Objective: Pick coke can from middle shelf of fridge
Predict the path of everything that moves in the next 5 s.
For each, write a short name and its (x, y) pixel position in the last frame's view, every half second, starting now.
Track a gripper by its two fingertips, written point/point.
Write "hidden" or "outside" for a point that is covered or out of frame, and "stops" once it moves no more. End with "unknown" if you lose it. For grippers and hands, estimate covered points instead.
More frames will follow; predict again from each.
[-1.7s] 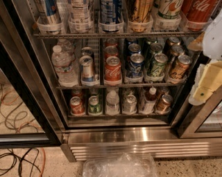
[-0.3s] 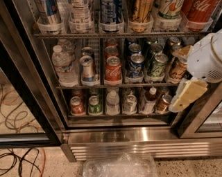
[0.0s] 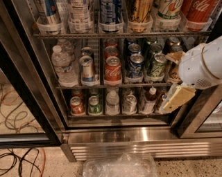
robot gripper with yellow fingers: (160, 111)/(165, 56) (148, 113)/(161, 63) (141, 116)/(160, 71) (137, 119)/(161, 78) (133, 122)/(162, 85) (137, 121)/(170, 93) (135, 120)/(170, 93) (130, 116)/(165, 89) (125, 109)/(160, 82) (122, 110)/(158, 83) (116, 110)/(154, 84)

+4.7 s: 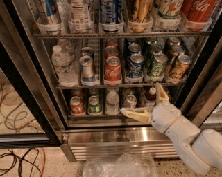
robot gripper with yellow fingers: (121, 110)/(157, 83) (114, 110)/(152, 84) (108, 109)/(148, 85) (103, 109)/(144, 85) (98, 109)/(141, 87) (94, 108)/(139, 87) (95, 106)/(140, 86) (95, 104)/(141, 84) (95, 101)/(142, 83) (93, 99)/(141, 81) (89, 99)/(136, 81)

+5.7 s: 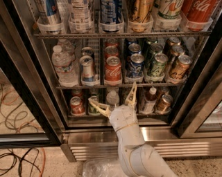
robot gripper with yellow fingers: (89, 99)/(135, 82) (87, 99)/(133, 83) (87, 95)/(134, 82) (88, 90)/(133, 81) (91, 87)/(129, 79) (94, 86)/(126, 78) (95, 85)/(125, 77) (94, 84)/(125, 76) (94, 79)/(125, 72) (95, 74)/(125, 69) (95, 72)/(126, 67)

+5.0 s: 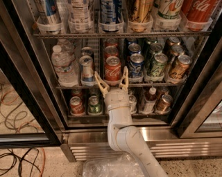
red Coca-Cola can: (113, 70) (113, 70) (113, 70) (113, 70) (113, 70) (113, 66) (112, 62) (112, 60) (113, 62) (114, 66) (113, 73)
robot gripper with yellow fingers: (95, 72)/(126, 67) (97, 68)/(126, 63) (102, 64)/(123, 61) (103, 64)/(122, 61) (103, 64)/(122, 62) (103, 60)/(122, 58) (102, 57)/(122, 54) (102, 55)/(122, 52) (103, 57)/(123, 53) (103, 61)/(124, 56) (102, 68)/(123, 63)

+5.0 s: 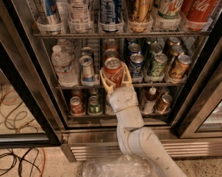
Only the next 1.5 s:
red Coca-Cola can: (113, 73) (113, 83) (119, 94) (124, 102)
red Coca-Cola can: (111, 63) (112, 65) (112, 68) (112, 70)
red Coca-Cola can: (112, 53) (112, 55) (113, 58) (113, 59)
robot gripper with yellow fingers: (102, 68)/(123, 63) (102, 79)/(124, 72) (106, 91)/(129, 82) (111, 100)/(134, 90)

